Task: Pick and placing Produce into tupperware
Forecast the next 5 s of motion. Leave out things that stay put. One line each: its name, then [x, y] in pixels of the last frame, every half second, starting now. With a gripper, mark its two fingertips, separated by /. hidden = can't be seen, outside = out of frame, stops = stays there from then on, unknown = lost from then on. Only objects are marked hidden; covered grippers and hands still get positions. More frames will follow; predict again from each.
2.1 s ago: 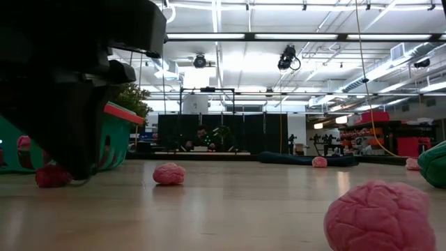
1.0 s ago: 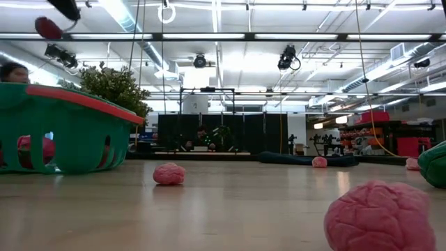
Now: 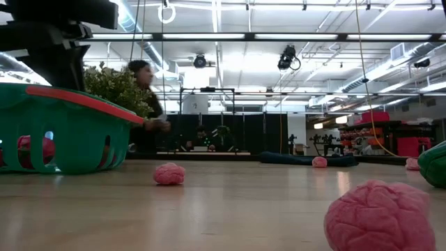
pink plush brain: [169, 174] [169, 174] [169, 174] [169, 174] [169, 174] [169, 174] [169, 174] [171, 175] [133, 101] [110, 63] hidden
robot's left gripper: [82, 99]/[77, 104] [99, 22]/[92, 21] outside outside outside outside outside outside outside outside [135, 1]/outside
robot's right gripper: outside outside/[229, 10] [206, 75]/[214, 94] [214, 97]/[223, 112] [213, 96]/[222, 112] [186, 128]/[199, 142] [149, 177]/[171, 176] [163, 184]/[177, 181] [136, 137]/[146, 139] [89, 40]/[100, 49] [97, 91]/[111, 98]

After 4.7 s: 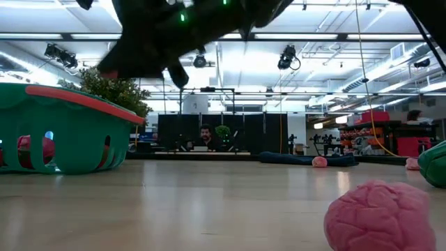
pink plush brain: [380, 220] [380, 220] [380, 220] [380, 220] [380, 220] [380, 220] [380, 220] [380, 220] [379, 220] [359, 212] [321, 209]
robot's left gripper: outside [136, 3]/outside [141, 5]/[141, 0] [208, 21]/[210, 16] [247, 66]/[249, 60] [303, 99]/[312, 93] [311, 132]/[315, 122] [262, 128]/[251, 100] [349, 116]/[365, 56] [371, 225]/outside [373, 237]/[441, 236]
robot's right gripper: [97, 65]/[108, 74] [96, 80]/[112, 89] [206, 78]/[212, 89] [312, 19]/[310, 33] [347, 91]/[352, 92] [375, 124]/[387, 126] [412, 133]/[423, 135] [409, 130]/[419, 132] [409, 130]/[417, 132] [406, 128]/[412, 130] [403, 127]/[408, 128]

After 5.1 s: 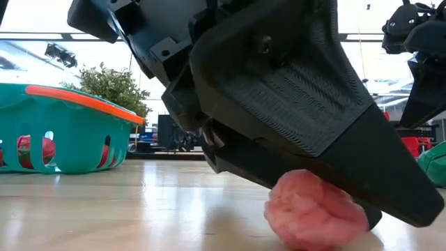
pink plush brain: [316, 211] [296, 222] [273, 212] [218, 114] [101, 34] hidden [50, 155] [51, 159] stops
robot's left gripper: [374, 242]/[443, 243] outside outside [277, 58]/[280, 52] [112, 42]/[113, 42] [65, 104]/[67, 105] [91, 116]/[96, 119] [149, 56]/[155, 51] [196, 0]/outside stops
robot's right gripper: [403, 127]/[408, 128] [403, 126]/[408, 128] [409, 125]/[413, 127] [406, 123]/[410, 126] [407, 120]/[410, 124] [416, 118]/[418, 123] [406, 114]/[408, 119] [348, 119]/[353, 118] [307, 133]/[312, 133] [310, 151]/[317, 150] [320, 162]/[329, 160]

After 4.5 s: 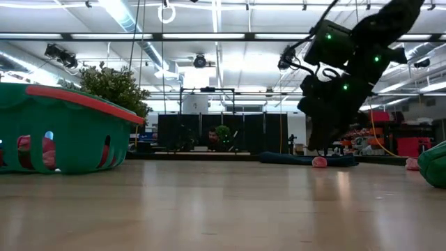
pink plush brain: [319, 162] [320, 162] [320, 162] [320, 162] [316, 162] [238, 51] [134, 49] hidden hidden hidden hidden
robot's left gripper: [197, 1]/outside [198, 1]/outside [198, 0]/outside [198, 0]/outside outside outside outside outside outside outside outside
robot's right gripper: [310, 151]/[317, 150] [320, 162]/[329, 160] [313, 159]/[326, 158] [310, 169]/[322, 168] [308, 167]/[312, 168] [229, 49]/[231, 54] [124, 44]/[129, 48] [90, 102]/[96, 105] [92, 53]/[109, 65] [274, 14]/[276, 28] [378, 40]/[380, 42]

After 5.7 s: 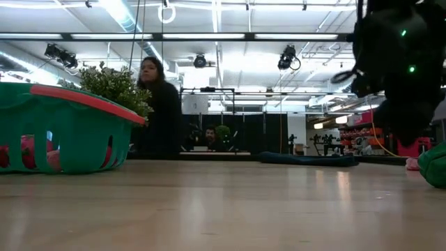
pink plush brain: [414, 165] [414, 165] [414, 165] [409, 164] [369, 152] [250, 115] [131, 78] hidden hidden hidden hidden
robot's right gripper: [408, 146]/[413, 135] [409, 160]/[412, 149] [422, 174]/[424, 162] [422, 173]/[423, 169] [368, 156]/[369, 155] [203, 21]/[205, 25] [117, 62]/[121, 65] [75, 99]/[87, 105] [94, 55]/[112, 70] [188, 19]/[197, 30] [213, 22]/[220, 31]

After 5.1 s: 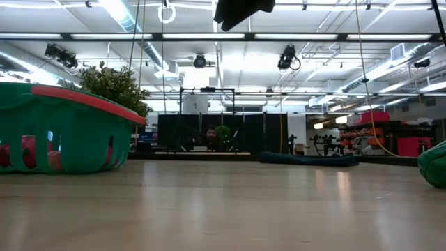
green fabric pouch: [435, 165] [435, 165] [435, 165] [435, 165] [435, 165] [435, 165] [435, 165] [435, 165] [431, 165] [421, 164] [419, 165]
robot's left gripper: outside outside outside [228, 13]/[237, 4] [355, 64]/[378, 53] [377, 76]/[408, 66] [415, 86]/outside [419, 81]/outside [410, 114]/outside [399, 127]/[441, 124] [401, 135]/outside
robot's right gripper: [216, 23]/[223, 31] [216, 24]/[223, 31] [281, 31]/[283, 36] [380, 28]/[374, 32] outside outside outside outside outside [422, 163]/[422, 163] [410, 159]/[410, 159]

